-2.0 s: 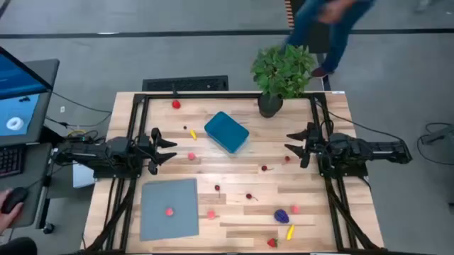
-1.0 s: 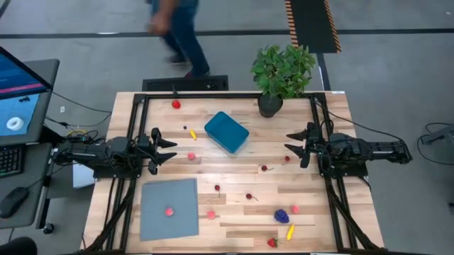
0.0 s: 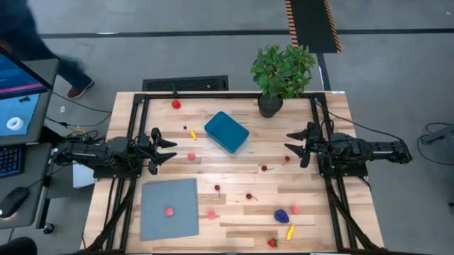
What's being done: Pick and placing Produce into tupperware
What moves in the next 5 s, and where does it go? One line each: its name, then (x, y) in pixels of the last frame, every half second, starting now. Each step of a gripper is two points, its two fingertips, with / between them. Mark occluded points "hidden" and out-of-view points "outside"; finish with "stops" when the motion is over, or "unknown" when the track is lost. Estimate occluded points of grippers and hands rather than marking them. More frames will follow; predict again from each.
robot's right gripper: (285, 144)/(287, 135) (286, 141)/(288, 131) (285, 148)/(285, 138) (276, 157)/(277, 147) (272, 169)/(272, 158) (284, 167)/(281, 157) (285, 166)/(281, 157) (284, 164)/(283, 159) (288, 165)/(287, 161) (286, 164)/(286, 164) (275, 160)/(275, 159)

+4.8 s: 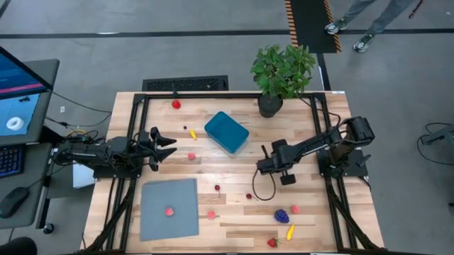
dark red cherry: hidden hidden hidden (264, 149) (268, 144) (261, 138) (246, 135) hidden hidden hidden hidden
robot's left gripper: (177, 141)/(177, 149) (177, 141)/(177, 149) (176, 139)/(177, 146) (175, 136)/(177, 143) stops
robot's right gripper: (281, 162)/(281, 162) (263, 156)/(263, 156) (260, 148)/(260, 148) (266, 151)/(266, 150) (275, 140)/(275, 140) (266, 138)/(266, 138) (238, 134)/(238, 134) (222, 129)/(222, 129) (225, 128)/(225, 127) (226, 130)/(227, 127) (220, 138)/(220, 134)

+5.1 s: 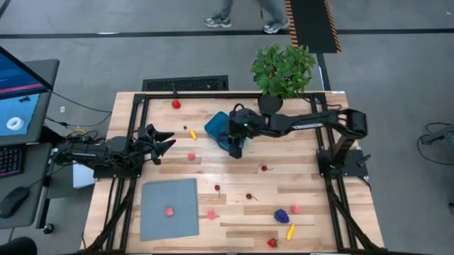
robot's left gripper: (175, 134)/(176, 141) (176, 137)/(177, 143) (176, 139)/(177, 147) (177, 145)/(177, 153) (180, 147)/(179, 155) (189, 153)/(189, 161) (211, 170)/(209, 179) (221, 184)/(217, 192) (222, 187)/(217, 194) stops
robot's right gripper: (220, 141)/(220, 137) (247, 159)/(245, 153) (278, 163)/(276, 157) (280, 164)/(279, 159) (277, 162)/(276, 157) (277, 163)/(276, 158) stops

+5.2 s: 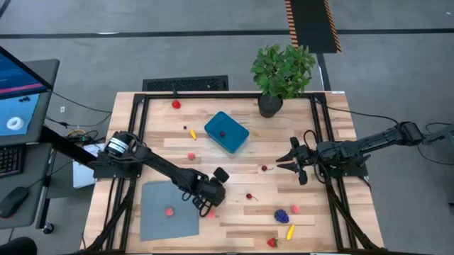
dark red cherry: hidden hidden hidden (206, 172) (191, 165) (184, 156) (179, 136) (183, 139) (196, 133) (203, 123) hidden
robot's left gripper: (221, 187)/(219, 190) (220, 186)/(220, 186) (232, 190)/(232, 190) (218, 172)/(218, 172) (193, 161)/(193, 161) (189, 156)/(189, 156) (177, 124)/(177, 124) (184, 132)/(184, 132) (201, 125)/(201, 125) (212, 116)/(212, 116) (226, 121)/(226, 121)
robot's right gripper: (277, 166)/(276, 161) (277, 166)/(276, 161) (277, 166)/(276, 161) (277, 166)/(276, 161) (278, 159)/(277, 154) (277, 144)/(277, 139) (274, 145)/(274, 140) (273, 148)/(273, 144) stops

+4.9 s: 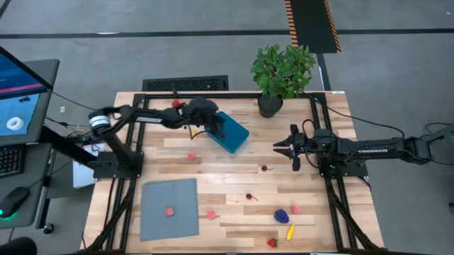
robot's left gripper: (225, 120)/(225, 120) (223, 121)/(223, 121) (222, 122)/(222, 123) (228, 122)/(231, 126) (225, 120)/(226, 124) (192, 134)/(192, 139) (183, 146)/(182, 151) (179, 152)/(178, 157) stops
robot's right gripper: (273, 150)/(273, 146) (274, 154)/(273, 149) (274, 153)/(273, 148) (274, 153)/(273, 149) (274, 155)/(273, 150) (275, 155)/(274, 150) (275, 156)/(274, 151) (275, 156)/(274, 151) (275, 160)/(274, 155) (273, 169)/(272, 164) (278, 185)/(277, 175)

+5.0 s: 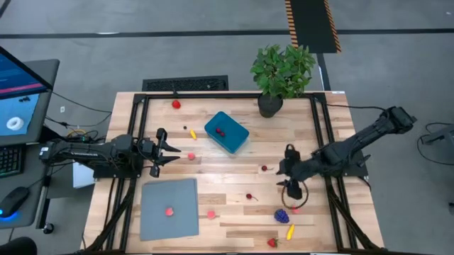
purple grape bunch: (282, 216) (282, 216) (282, 216) hidden hidden hidden (267, 206) (262, 186) (268, 162) (280, 143) (288, 135)
robot's right gripper: (278, 185)/(277, 175) (281, 212)/(280, 203) (282, 220)/(284, 210) (282, 223)/(285, 211) (279, 220)/(282, 207) (277, 219)/(280, 208) (268, 215)/(269, 204) (260, 194)/(260, 182) (263, 167)/(262, 155) (277, 146)/(276, 135) (284, 137)/(285, 128)

